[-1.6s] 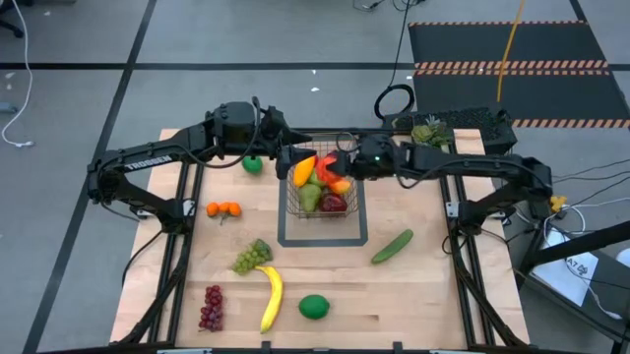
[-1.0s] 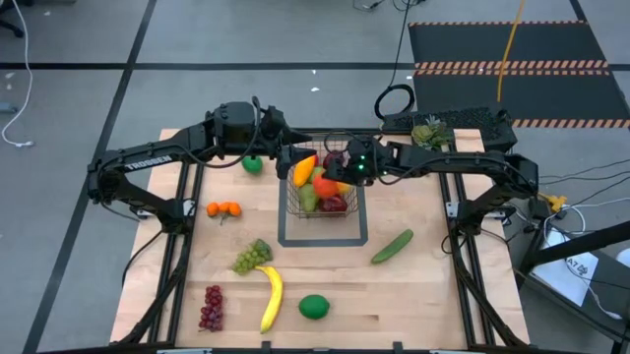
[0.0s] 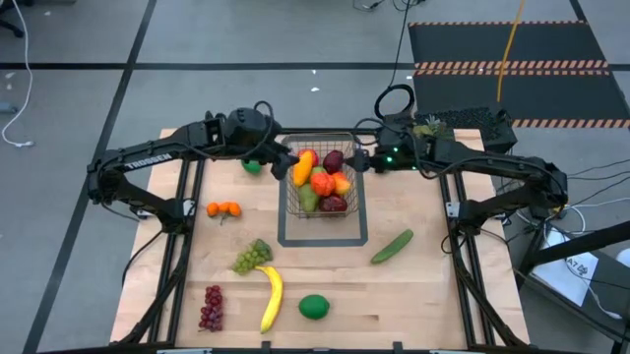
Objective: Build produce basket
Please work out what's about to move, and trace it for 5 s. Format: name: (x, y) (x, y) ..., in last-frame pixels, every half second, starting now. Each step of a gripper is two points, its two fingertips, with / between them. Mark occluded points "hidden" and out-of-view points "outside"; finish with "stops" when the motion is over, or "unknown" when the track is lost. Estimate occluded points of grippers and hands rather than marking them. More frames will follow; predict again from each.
robot's left gripper: (291, 151)/(299, 160) (261, 149)/(272, 157) (250, 154)/(261, 162) (251, 161)/(262, 168) (249, 157)/(256, 168) (252, 144)/(251, 168) (257, 152)/(246, 175) (257, 163)/(243, 182) (260, 160)/(246, 178) (262, 158)/(247, 175) (257, 158)/(248, 172)
robot's right gripper: (345, 161)/(360, 161) (365, 165)/(382, 164) (369, 176)/(387, 173) (382, 208)/(397, 200) (380, 207)/(396, 200) (376, 205)/(393, 200) (377, 211)/(393, 204) (365, 212)/(379, 204) (358, 210)/(370, 202) stops

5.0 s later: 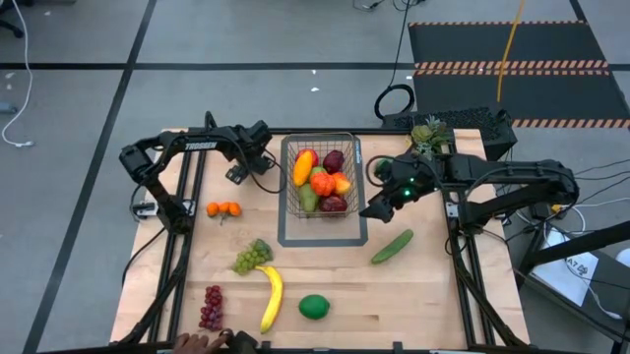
dark green lime: hidden hidden (263, 159) (272, 142) (271, 129) (267, 128) (270, 126) (269, 123) (264, 117) (264, 118) (269, 125)
robot's left gripper: (257, 158)/(248, 172) (259, 151)/(257, 169) (264, 151)/(275, 166) (280, 129)/(290, 142) (279, 116)/(280, 128) (277, 115)/(272, 125) (278, 111)/(279, 129) (272, 105)/(282, 131) (265, 98)/(281, 125) (265, 99)/(280, 126) (272, 106)/(276, 126)
robot's right gripper: (360, 214)/(369, 204) (371, 188)/(378, 176) (375, 173)/(382, 160) (371, 139)/(381, 130) (361, 121)/(368, 113) (335, 129)/(342, 114) (327, 132)/(335, 110) (327, 127)/(337, 106) (328, 126)/(335, 109) (327, 131)/(333, 118) (326, 134)/(332, 121)

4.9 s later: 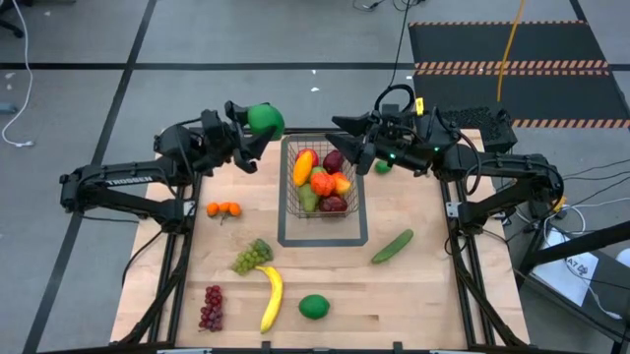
dark green lime: (266, 122) (281, 137) (295, 152) (294, 146) (292, 136) (289, 123) (292, 119) (303, 129) (303, 129) (306, 133) (308, 135)
robot's left gripper: (271, 105)/(276, 126) (283, 117)/(282, 127) (307, 145)/(302, 149) (306, 138)/(302, 143) (303, 127)/(301, 133) (297, 119)/(297, 113) (302, 114)/(298, 105) (311, 124)/(308, 117) (311, 126)/(309, 119) (314, 130)/(312, 125) (314, 130)/(312, 124)
robot's right gripper: (327, 134)/(332, 120) (325, 140)/(332, 124) (323, 146)/(331, 129) (324, 141)/(333, 124) (322, 148)/(331, 132) (314, 149)/(325, 126) (309, 141)/(324, 116) (303, 144)/(318, 118) (302, 142)/(316, 115) (295, 147)/(308, 121) (297, 144)/(309, 121)

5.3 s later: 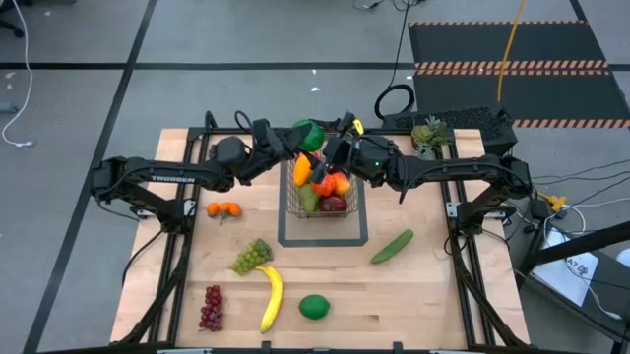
dark green lime: (308, 135) (310, 133) (315, 128) (324, 130) (333, 134) (342, 139) (342, 142) (342, 145) (333, 148) (326, 150) (326, 150)
robot's left gripper: (315, 131)/(312, 125) (315, 126)/(310, 120) (300, 104)/(295, 99) (299, 109)/(294, 111) (301, 136)/(304, 143) (302, 141)/(305, 148) (303, 145)/(306, 154) (305, 154)/(307, 165) stops
robot's right gripper: (297, 144)/(310, 121) (297, 141)/(312, 119) (300, 138)/(316, 118) (317, 124)/(332, 113) (332, 128)/(347, 128) (328, 146)/(342, 148) (334, 150)/(350, 151) (332, 153)/(348, 154) (332, 150)/(350, 151) (340, 149)/(357, 150) (362, 156)/(381, 154)

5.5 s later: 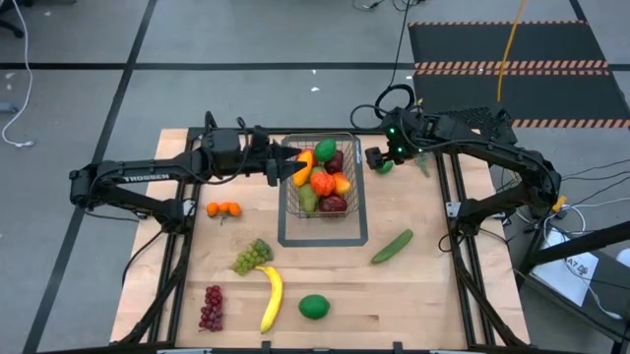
robot's left gripper: (302, 152)/(307, 164) (303, 163)/(306, 177) (301, 175)/(303, 192) (302, 182)/(303, 200) (301, 175)/(305, 192) (298, 164)/(307, 180) (296, 160)/(306, 174) (293, 156)/(306, 167) stops
robot's right gripper: (368, 162)/(387, 157) (365, 170)/(383, 164) (352, 195)/(365, 184) (356, 201)/(363, 177) (368, 178)/(369, 154) (379, 177)/(376, 155) (382, 175)/(378, 155) (381, 175)/(377, 156) (381, 173)/(379, 156) (382, 172)/(380, 158) (378, 168)/(380, 156)

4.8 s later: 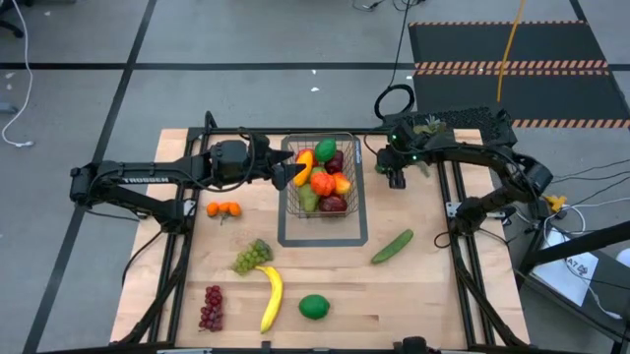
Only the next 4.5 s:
small green lime: (384, 166) (377, 166) (370, 165) (374, 162) (394, 153) (415, 144) (428, 141) (440, 138) (434, 136) (417, 119)
robot's left gripper: (295, 154)/(306, 166) (295, 156)/(307, 168) (298, 160)/(307, 175) (300, 164)/(307, 180) (300, 166)/(307, 183) (294, 157)/(306, 167) (294, 165)/(307, 173) (297, 169)/(309, 177) (297, 169)/(309, 177) (298, 173)/(310, 182)
robot's right gripper: (381, 172)/(381, 160) (375, 164)/(380, 152) (366, 173)/(371, 163) (359, 162)/(360, 154) (382, 137)/(373, 132) (425, 137)/(403, 140) (441, 133)/(416, 138) (454, 130)/(428, 135) (445, 132)/(419, 134) (421, 119)/(402, 111)

